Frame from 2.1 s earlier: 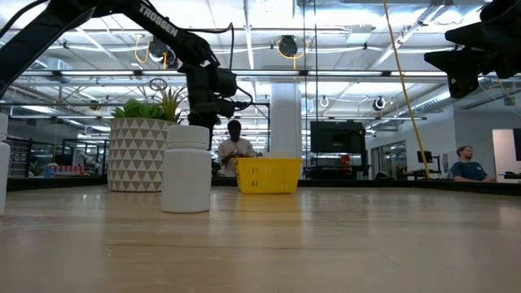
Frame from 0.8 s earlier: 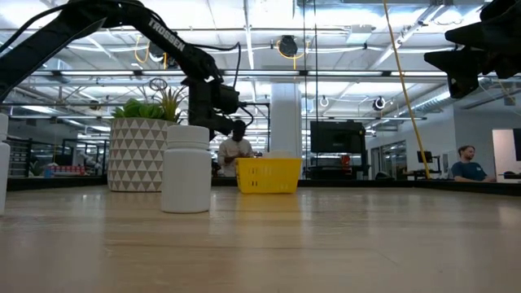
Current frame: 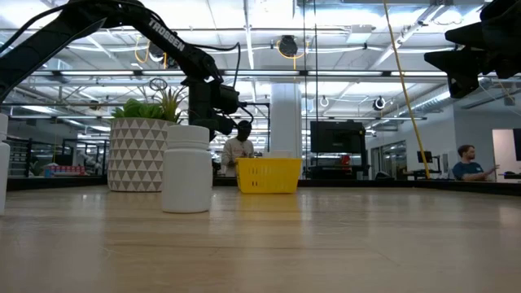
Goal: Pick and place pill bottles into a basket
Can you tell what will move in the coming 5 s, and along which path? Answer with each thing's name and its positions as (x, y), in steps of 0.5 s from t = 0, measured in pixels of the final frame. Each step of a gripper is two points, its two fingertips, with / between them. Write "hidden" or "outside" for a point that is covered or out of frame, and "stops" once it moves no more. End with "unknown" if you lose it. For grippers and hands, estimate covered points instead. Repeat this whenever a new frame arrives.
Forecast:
white pill bottle: (204, 173) (204, 173) (204, 173) (204, 173) (206, 169) (216, 149) (226, 118) (236, 111) (253, 109) (254, 124) (253, 159)
robot's left gripper: (200, 169)/(203, 167) (200, 169)/(203, 167) (201, 169)/(204, 167) (205, 169)/(208, 167) (206, 167)/(208, 166) (216, 143)/(218, 141) (227, 113)/(228, 110) (237, 105)/(238, 101) (253, 101)/(255, 96) (255, 122)/(256, 118) (252, 155)/(253, 152)

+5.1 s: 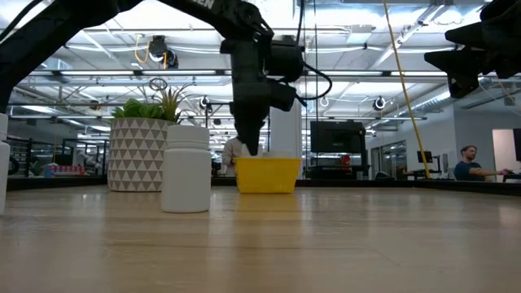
white pill bottle: (186, 169) (186, 169) (186, 169) (186, 169) (186, 169) (186, 169) (186, 169) (186, 169) (185, 166) (183, 163) (196, 141)
robot's left gripper: (253, 159)/(254, 156) (254, 162)/(256, 157) (243, 132)/(244, 124) (226, 59)/(217, 38) (207, 86)/(189, 64) (203, 111)/(181, 89) (201, 134)/(181, 120) (203, 147)/(184, 134) (204, 148)/(184, 133) (193, 147)/(178, 136) (204, 126)/(193, 114)

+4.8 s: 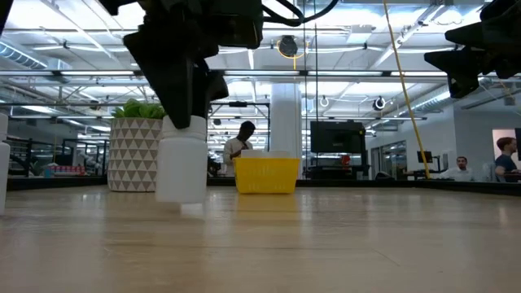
white pill bottle: (182, 160) (215, 115) (238, 91) (238, 118) (249, 140) (256, 151) (258, 154) (260, 157) (262, 161) (261, 168) (260, 169)
robot's left gripper: (195, 139)/(182, 127) (227, 97)/(223, 87) (239, 82)/(240, 77) (242, 110)/(243, 107) (254, 130)/(255, 127) (261, 140)/(261, 137) (269, 146)/(269, 143) (268, 148)/(269, 145) (266, 150)/(266, 147) (265, 164)/(266, 161) (264, 164)/(265, 161)

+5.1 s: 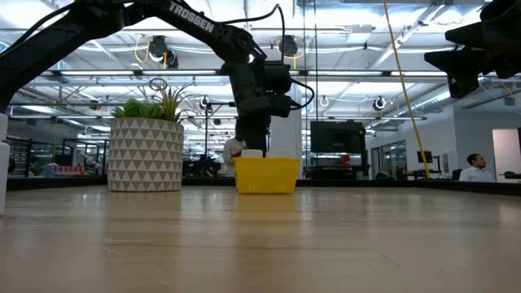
robot's left gripper: (264, 164)/(265, 161) (261, 167)/(263, 162) (259, 150)/(260, 146) (249, 88)/(247, 76) (217, 27)/outside (94, 56)/(33, 19) (23, 115)/outside (13, 130)/outside (4, 139)/outside outside (6, 158)/outside

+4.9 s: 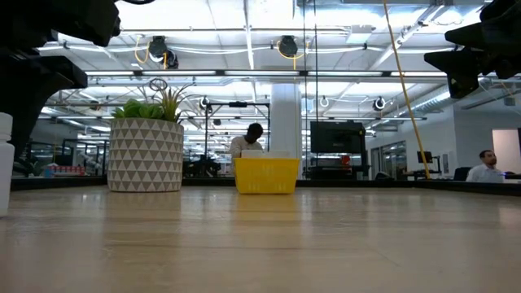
white pill bottle: (4, 164) (5, 163) (71, 102) (164, 64) (199, 75) (221, 111) (234, 134) (243, 145) (247, 148) (247, 158) (246, 167)
robot's left gripper: (7, 158)/outside outside (83, 102)/(57, 86) (180, 54)/(173, 42) (206, 70)/(206, 63) (224, 108)/(223, 104) (241, 129)/(241, 126) (247, 142)/(247, 139) (250, 142)/(250, 139) (247, 154)/(247, 151) (247, 165)/(246, 163)

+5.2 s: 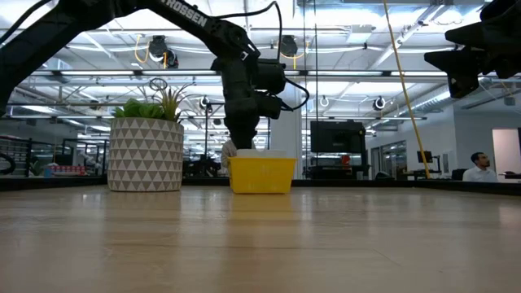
robot's left gripper: (249, 165)/(249, 162) (249, 165)/(249, 163) (248, 163)/(248, 161) (249, 132)/(249, 127) (248, 94)/(244, 81) (206, 50)/(184, 26) (136, 84)/(93, 67) (51, 151)/outside (80, 112)/(39, 109) (98, 43)/(54, 20) (94, 10)/outside

